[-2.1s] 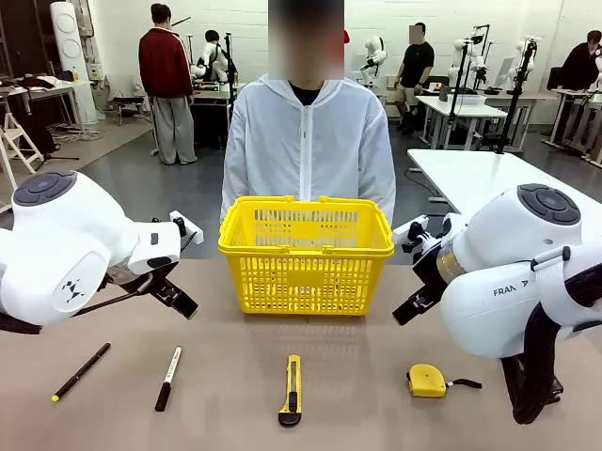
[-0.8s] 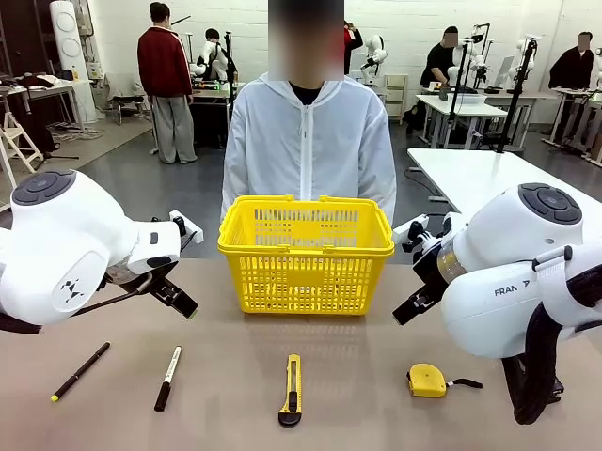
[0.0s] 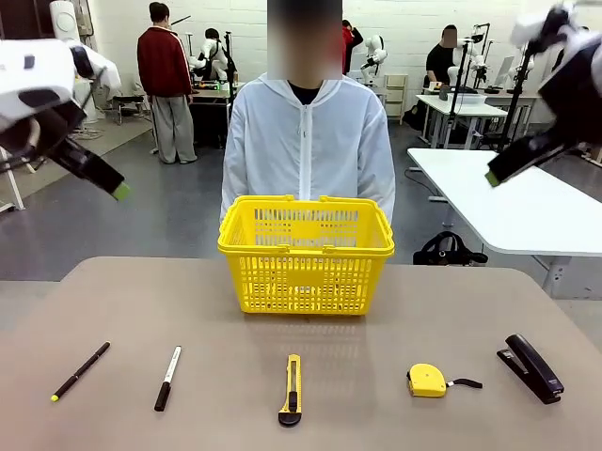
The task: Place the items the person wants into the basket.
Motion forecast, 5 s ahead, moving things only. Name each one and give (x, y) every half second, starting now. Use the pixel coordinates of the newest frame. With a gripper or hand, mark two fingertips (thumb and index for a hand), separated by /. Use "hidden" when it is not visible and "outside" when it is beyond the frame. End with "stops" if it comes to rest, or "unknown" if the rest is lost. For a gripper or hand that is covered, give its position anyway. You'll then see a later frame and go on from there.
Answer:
hand on the right: outside outside outside outside outside (443, 207)/(456, 220) (480, 278)/(501, 304) (475, 272)/(499, 296) (473, 268)/(497, 291) stops
robot's left gripper: (122, 194)/(82, 169) (123, 197)/(84, 174) (35, 179)/(34, 177) outside stops
robot's right gripper: (548, 154)/(492, 178) (549, 156)/(494, 178) outside/(587, 192) outside outside outside outside outside (591, 275)/(546, 269) (581, 322)/(537, 317) (566, 334)/(523, 328)

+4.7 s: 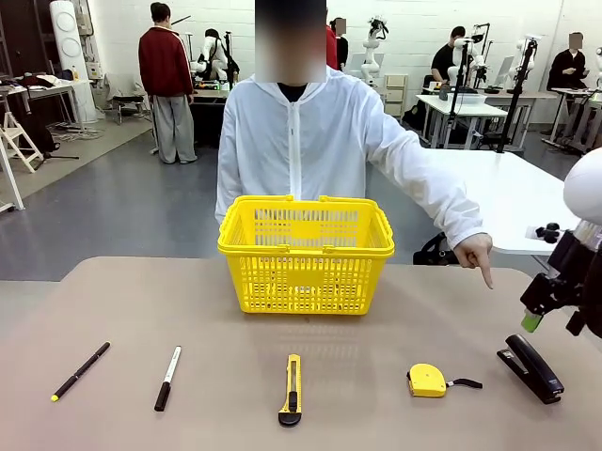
black stapler: (531, 368) (531, 368) (531, 368) (531, 368) (531, 368) (534, 368) (542, 330) (558, 235) (501, 186) (380, 191) (332, 194)
hand on the right: (470, 266)/(492, 288) (474, 269)/(495, 292) (474, 269)/(495, 292) (468, 270)/(486, 288) (439, 266)/(450, 271) outside outside outside outside outside outside
robot's right gripper: (572, 335)/(528, 330) (567, 335)/(524, 329) (558, 341)/(516, 339) (549, 348)/(508, 352) (530, 361)/(515, 363) (531, 360)/(517, 362) (536, 350)/(522, 352) (557, 231)/(540, 235) (472, 170)/(458, 173) (339, 183)/(328, 187) (328, 188)/(319, 192)

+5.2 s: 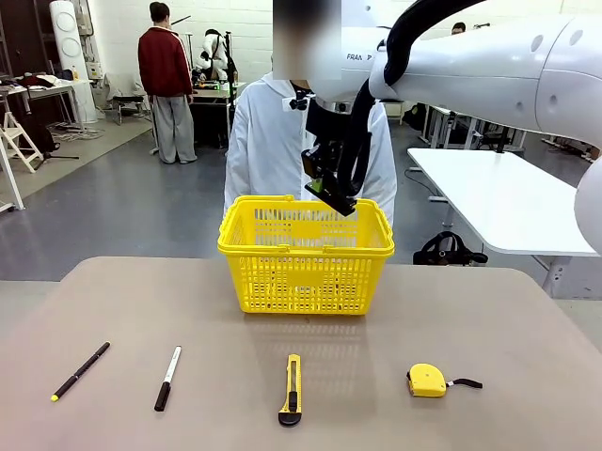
black stapler: (332, 195) (329, 201) (318, 225) (308, 244) (301, 257) (294, 271) stops
robot's right gripper: (327, 186)/(318, 190) (324, 193)/(315, 197) (310, 223)/(303, 227) (306, 240)/(298, 244) (311, 230)/(290, 244) (310, 230)/(289, 243) (343, 178)/(315, 192) (465, 180)/(422, 192) (507, 246)/(470, 261) (505, 243)/(468, 259) (563, 212)/(531, 226)

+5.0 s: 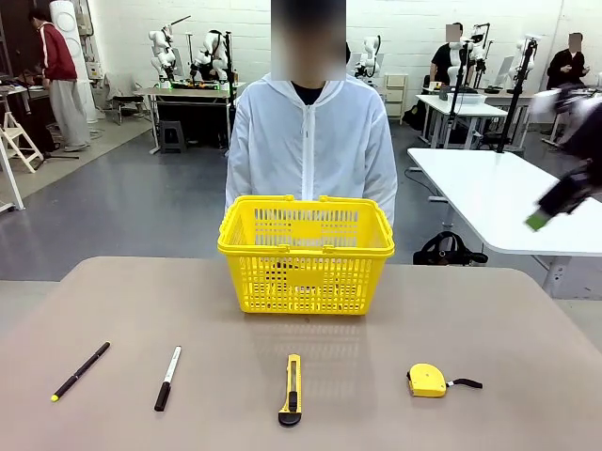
hand on the left: outside outside outside outside (188, 211)/(177, 220) (186, 268)/(176, 294) (183, 281)/(174, 309) (182, 279)/(174, 305) (186, 274)/(178, 300) (191, 266)/(182, 291) (198, 259)/(188, 284)
robot's left gripper: outside outside outside outside outside outside outside (28, 219)/(10, 216) (119, 275)/(79, 265) (147, 305)/(102, 299) (147, 299)/(103, 293)
robot's right gripper: (563, 212)/(531, 226) outside outside stops

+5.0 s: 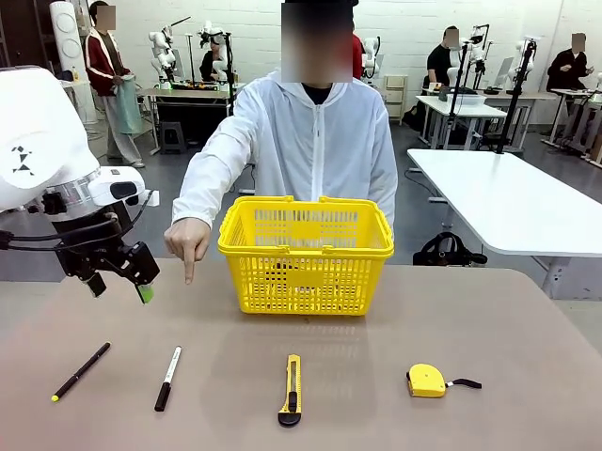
white marker with black cap: (168, 379) (168, 379) (168, 379) (168, 379) (168, 379) (169, 379) (170, 379) (167, 377) (144, 333) (125, 289) (149, 266)
hand on the left: (198, 259)/(188, 284) (197, 261)/(185, 286) (198, 264)/(186, 288) (200, 245)/(189, 257) outside outside outside outside outside outside outside
robot's left gripper: (147, 299)/(103, 293) (174, 350)/(128, 341) (195, 371)/(146, 366) (193, 376)/(144, 372) (187, 378)/(151, 376) (181, 382)/(160, 380) (177, 379)/(169, 378) (172, 379)/(168, 378) (137, 317)/(130, 316) (129, 294)/(122, 293) (155, 255)/(148, 254)

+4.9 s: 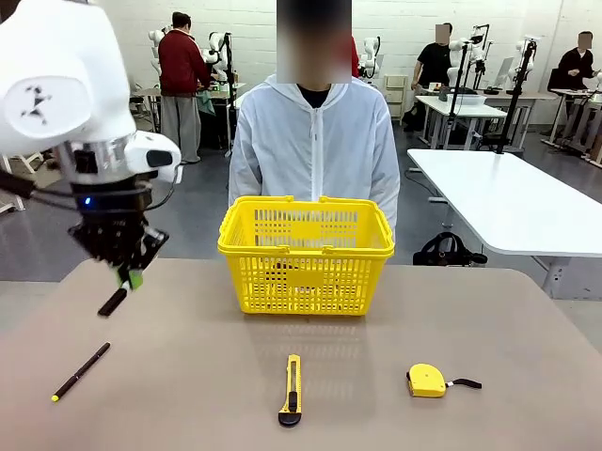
white marker with black cap: (130, 282) (224, 204) (266, 225) (281, 235) (282, 251) (285, 276) (287, 287) stops
robot's left gripper: (139, 278)/(132, 276) (236, 206)/(231, 204) (294, 229)/(291, 227) (283, 239)/(280, 237) (293, 243)/(273, 225) (292, 242)/(273, 225) (294, 240)/(272, 221) (255, 217)/(223, 201) (183, 276)/(143, 261) (176, 287)/(136, 272) (175, 286)/(135, 271)

